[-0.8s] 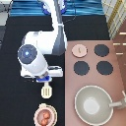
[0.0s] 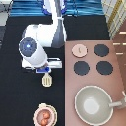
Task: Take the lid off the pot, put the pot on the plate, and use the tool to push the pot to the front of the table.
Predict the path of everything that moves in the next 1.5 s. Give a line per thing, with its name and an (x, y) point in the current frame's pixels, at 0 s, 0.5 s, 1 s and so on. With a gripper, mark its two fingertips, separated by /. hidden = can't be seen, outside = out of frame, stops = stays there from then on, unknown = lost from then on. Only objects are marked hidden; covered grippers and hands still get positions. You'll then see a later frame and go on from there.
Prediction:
cream slotted spatula: (47, 73) (45, 70) (45, 69) (46, 68)
gripper: (45, 68)/(48, 68) (43, 66)/(46, 66) (44, 64)/(47, 64) (41, 63)/(48, 63)

